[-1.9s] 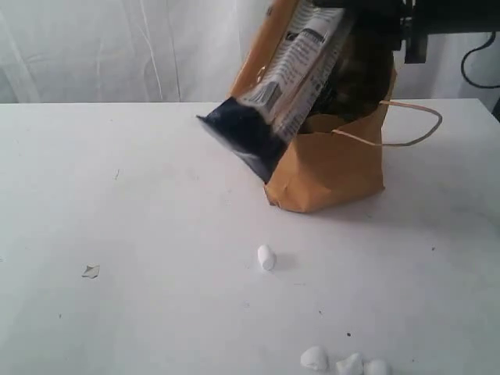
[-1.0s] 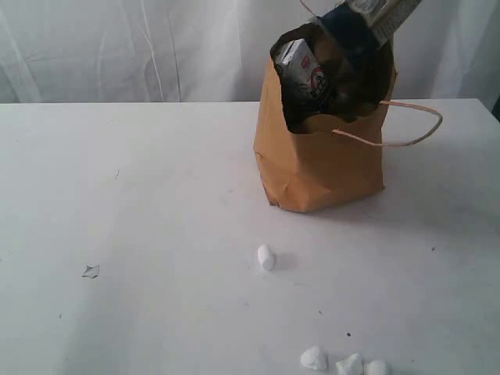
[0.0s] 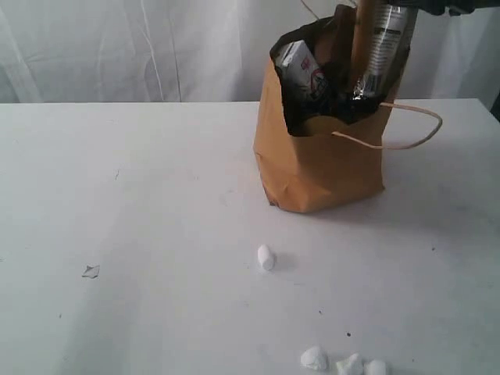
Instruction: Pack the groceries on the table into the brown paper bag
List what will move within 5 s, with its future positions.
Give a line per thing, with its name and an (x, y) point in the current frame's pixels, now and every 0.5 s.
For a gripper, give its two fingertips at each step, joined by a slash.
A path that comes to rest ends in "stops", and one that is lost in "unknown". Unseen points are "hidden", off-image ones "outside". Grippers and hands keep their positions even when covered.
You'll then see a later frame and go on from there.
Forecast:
long blue spaghetti packet: (382, 41) (364, 46) (350, 51) (349, 54) (352, 55) (356, 54) (360, 52) stops
small white and blue carton: (304, 72) (309, 77) (315, 87) (317, 93) (319, 93) stops
robot's right gripper: outside (359, 8)/(372, 2) (350, 15)/(364, 10) (352, 22)/(365, 17) (343, 34)/(373, 21) (360, 2)/outside outside outside outside outside outside

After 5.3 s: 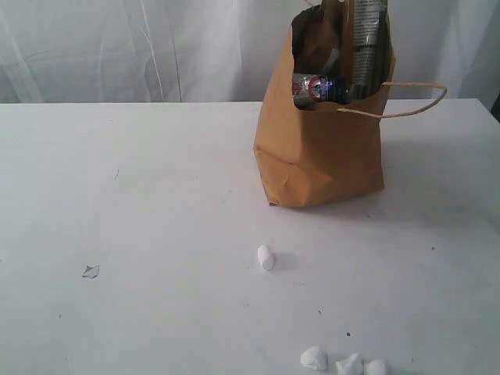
white marshmallow: (376, 370) (376, 370) (376, 370) (376, 370) (376, 370) (376, 370) (376, 370) (376, 370) hidden (372, 365) (380, 334)
robot's right gripper: outside outside outside outside outside (463, 277)/(463, 277) (387, 371)/(388, 364) outside/(375, 329) outside/(374, 337) outside/(379, 364) (376, 350)/(377, 347)

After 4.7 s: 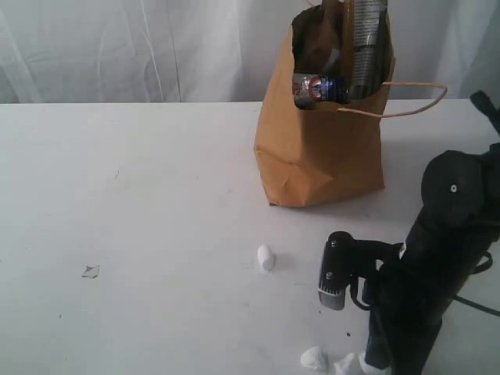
white marshmallow: (372, 365) (385, 314) (444, 91) (395, 5) hidden hidden hidden hidden hidden hidden hidden
robot's right gripper: (377, 369)/(377, 366) (390, 321)/(391, 318) (455, 85)/(457, 83) outside (345, 21)/(366, 18) (394, 52)/(420, 39) (436, 92)/(470, 91) (379, 314)/(401, 290) outside/(372, 337) outside/(366, 350) (352, 372)/(356, 367)

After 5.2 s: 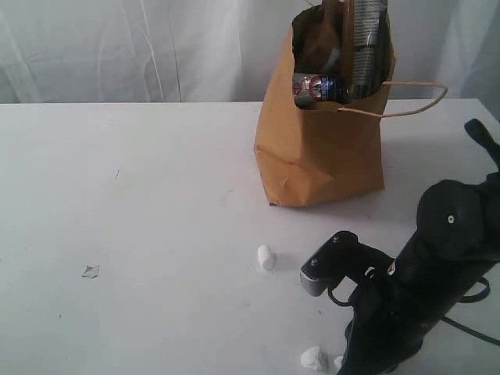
white marshmallow: (347, 363) (357, 213) (373, 57) (349, 48) (341, 63) (356, 95) hidden hidden hidden hidden hidden
white marshmallow: (314, 359) (314, 359) (314, 359) (314, 359) (314, 359) (314, 359) (314, 359) (314, 359) (314, 359) hidden (319, 336)
robot's right gripper: (353, 373)/(356, 370) (353, 229)/(354, 227) (398, 24)/(400, 23) (351, 50)/(352, 49) (334, 69)/(355, 58) (364, 52)/(400, 31) (348, 187)/(380, 174) (321, 279)/(346, 255) (304, 343)/(317, 301) outside/(317, 343) (318, 366)/(319, 362)

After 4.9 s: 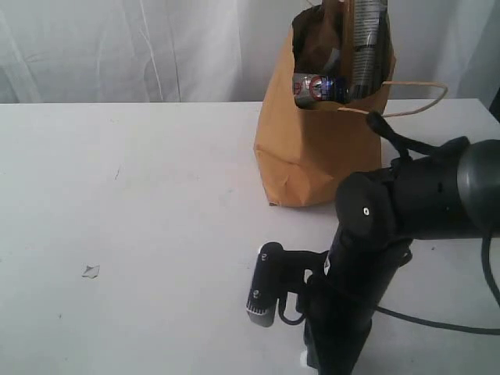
small white and blue carton: (320, 89) (320, 89) (320, 88) (317, 80) stops
white marshmallow: (312, 359) (335, 272) (373, 55) (345, 32) (349, 44) (366, 68) (399, 36) (424, 46) hidden hidden hidden
robot's right gripper: (316, 368)/(317, 360) (340, 283)/(341, 281) (378, 55)/(379, 54) (344, 22)/(345, 22) (335, 33)/(336, 32) (371, 66)/(372, 65) (410, 35)/(412, 34) (436, 43)/(438, 43) outside (339, 29)/(368, 18) (350, 10)/outside

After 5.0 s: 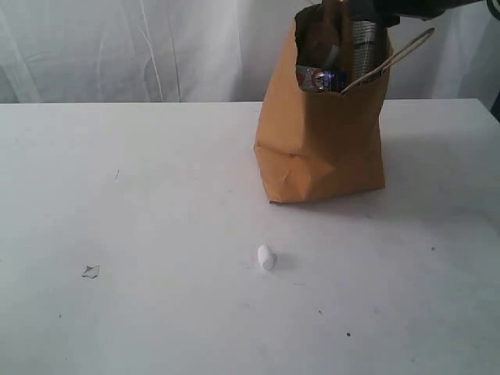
white marshmallow: (266, 257) (266, 257) (266, 257) (266, 257) hidden (266, 257) (266, 257) (266, 257) (280, 245) (361, 161) hidden
robot's right gripper: (350, 10)/outside (351, 19)/(384, 17) (436, 29)/(448, 27) (376, 198)/(376, 198) (272, 238)/(273, 238) (239, 243)/(271, 219) (234, 266)/(267, 245) (250, 263)/(276, 250) (265, 252)/(267, 251) (334, 190)/(336, 188) outside

